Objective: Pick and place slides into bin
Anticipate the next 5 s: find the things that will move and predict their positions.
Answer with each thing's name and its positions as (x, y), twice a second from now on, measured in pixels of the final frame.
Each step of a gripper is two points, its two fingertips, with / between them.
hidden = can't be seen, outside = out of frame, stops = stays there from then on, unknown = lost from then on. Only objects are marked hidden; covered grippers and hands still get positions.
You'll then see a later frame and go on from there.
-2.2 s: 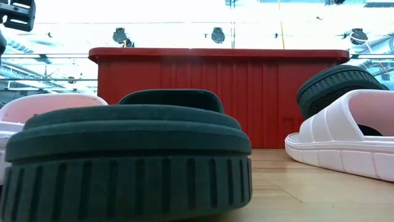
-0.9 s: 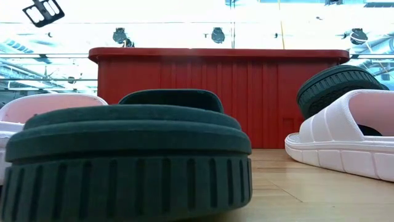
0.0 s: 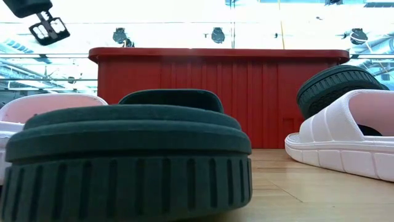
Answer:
robot's left gripper: (19, 0)/outside outside (15, 48)/(11, 43) outside outside outside outside outside outside outside outside

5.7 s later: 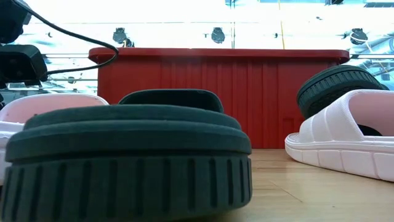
dark grey slide: hidden hidden hidden (12, 60) (37, 42) (68, 19) (124, 4) (154, 10) hidden hidden hidden
robot's left gripper: outside outside outside outside outside outside outside outside outside (145, 39)/(145, 39) (145, 64)/(145, 64)

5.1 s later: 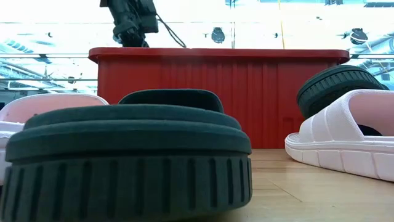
robot's left gripper: (146, 68)/(146, 68) (148, 82)/(148, 82) (152, 87)/(152, 87) (152, 87)/(152, 87) (151, 87)/(150, 87) (151, 84)/(151, 84) (148, 38)/(149, 38) (120, 16)/(120, 14) (110, 3)/outside outside outside
robot's right gripper: outside outside outside outside outside outside outside outside outside outside (372, 14)/(372, 14)

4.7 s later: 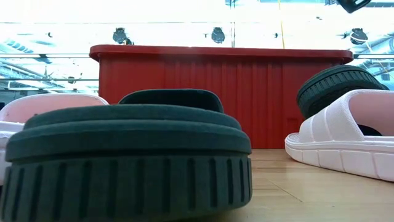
dark ribbed slide: (345, 102) (345, 102) (345, 102) (345, 102) (345, 102) (345, 102) (345, 103) (345, 106) (346, 107) (349, 93) (346, 79)
robot's right gripper: outside (345, 29)/(345, 29) (347, 55)/(347, 55) (346, 50)/(345, 52) (349, 76)/(346, 83) (342, 83)/(340, 88) (354, 99)/(351, 104) (356, 109)/(355, 110) (357, 111)/(357, 111) (347, 104)/(347, 104) (330, 81)/(329, 81)

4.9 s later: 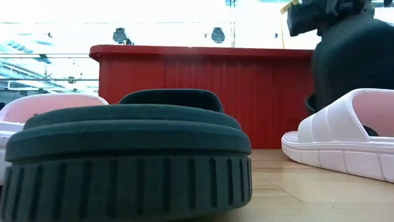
dark ribbed slide: (352, 83) (329, 67) (291, 51) (275, 59) (260, 67) (256, 84) (254, 102) (252, 120) stops
dark ribbed slide: (130, 159) (130, 159) (130, 159) (117, 159) (103, 158) (96, 158) (90, 157) (85, 157) stops
robot's right gripper: (334, 87)/(334, 87) (307, 67)/(307, 67) (264, 50)/(264, 50) (244, 55)/(244, 55) (245, 87)/(245, 87) (259, 82)/(252, 87) (300, 23)/(285, 39) outside outside outside outside

